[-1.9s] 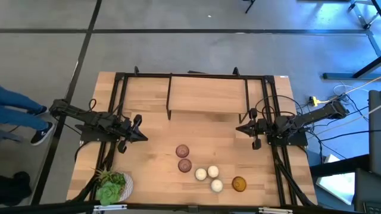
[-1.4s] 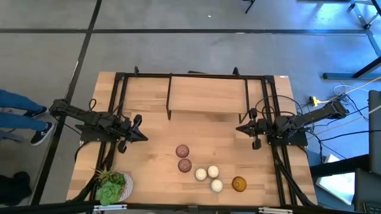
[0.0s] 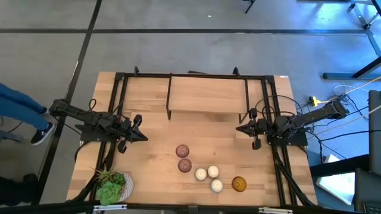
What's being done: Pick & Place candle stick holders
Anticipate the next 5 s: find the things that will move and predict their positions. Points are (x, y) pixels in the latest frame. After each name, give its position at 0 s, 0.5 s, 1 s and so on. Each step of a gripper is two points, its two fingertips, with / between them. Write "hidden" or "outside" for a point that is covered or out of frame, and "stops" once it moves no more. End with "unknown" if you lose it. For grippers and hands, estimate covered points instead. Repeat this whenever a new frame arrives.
robot's left gripper: (148, 140)/(148, 140) (148, 140)/(148, 140) (148, 140)/(148, 140) (148, 140)/(148, 140) (138, 121)/(138, 121) (157, 132)/(157, 132) (167, 112)/(167, 112) (182, 124)/(182, 124) (191, 123)/(191, 123) (190, 125)/(190, 125) (192, 126)/(192, 126)
robot's right gripper: (236, 129)/(236, 129) (236, 129)/(236, 129) (236, 129)/(236, 129) (236, 129)/(236, 129) (236, 129)/(236, 129) (236, 129)/(236, 129) (236, 129)/(236, 129) (236, 129)/(236, 129) (235, 131)/(235, 131) (250, 115)/(250, 115) (274, 112)/(274, 112)

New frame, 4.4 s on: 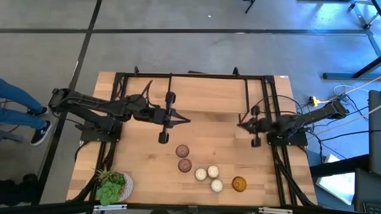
robot's left gripper: (190, 122)/(190, 122) (191, 127)/(191, 127) (193, 124)/(193, 124) (193, 125)/(193, 125) (193, 126)/(193, 126) (193, 125)/(193, 125) (190, 139)/(189, 139) (179, 157)/(179, 157) (177, 161)/(177, 161) stops
robot's right gripper: (238, 123)/(238, 123) (277, 112)/(277, 112) (246, 128)/(246, 128) (219, 140)/(219, 140) (237, 157)/(237, 157) (248, 194)/(248, 194) (233, 198)/(233, 198) (215, 170)/(213, 161) (215, 163)/(216, 151) (217, 165)/(220, 153) (205, 180)/(204, 167)

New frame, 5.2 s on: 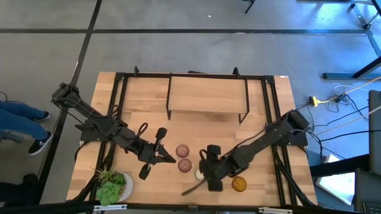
robot's right gripper: (204, 175)/(204, 163) (203, 169)/(205, 158) (204, 171)/(207, 160) (203, 173)/(205, 164) (202, 170)/(204, 163) (203, 170)/(204, 163) (204, 167)/(205, 164) (205, 162)/(205, 162) (209, 144)/(209, 144) (221, 113)/(221, 113) (232, 91)/(232, 91)

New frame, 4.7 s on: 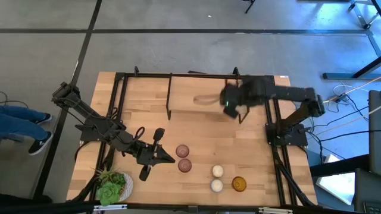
robot's right gripper: (234, 95)/(234, 95) (237, 85)/(237, 85) (239, 80)/(239, 80) (238, 82)/(238, 82) (238, 83)/(240, 82) (237, 82)/(241, 80) (239, 80)/(243, 78) (231, 82)/(235, 80) (217, 98)/(220, 94) (211, 138)/(210, 132) (214, 172)/(213, 165)

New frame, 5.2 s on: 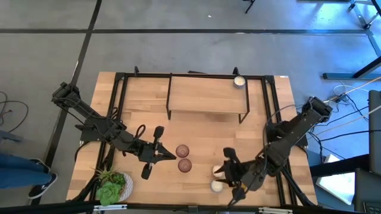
robot's left gripper: (176, 158)/(176, 158) (176, 159)/(176, 159) (176, 159)/(176, 159) (176, 159)/(176, 159) (176, 159)/(176, 159) (176, 159)/(176, 159) (176, 159)/(176, 159) (176, 159)/(176, 159) (176, 159)/(176, 159) (176, 159)/(176, 159) (160, 167)/(160, 167)
robot's right gripper: (216, 181)/(215, 174) (222, 197)/(221, 191) (222, 197)/(220, 191) (221, 192)/(219, 186) (213, 180)/(211, 175) (207, 176)/(206, 170) (211, 178)/(211, 172) (206, 169)/(206, 163) (202, 133)/(204, 128) (196, 140)/(199, 136) (191, 143)/(193, 138)

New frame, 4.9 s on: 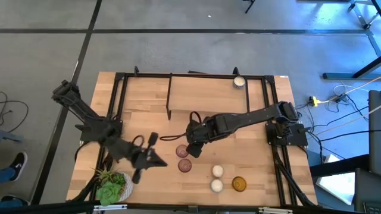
robot's left gripper: (166, 165)/(166, 166) (152, 176)/(152, 176) stops
robot's right gripper: (193, 142)/(195, 137) (187, 148)/(190, 144) (186, 149)/(189, 145) (186, 150)/(189, 145) (190, 148)/(193, 143) (189, 150)/(192, 145) (192, 150)/(195, 145) (191, 149)/(194, 145) (190, 150)/(193, 145) (193, 149)/(196, 146) (198, 149)/(199, 148)

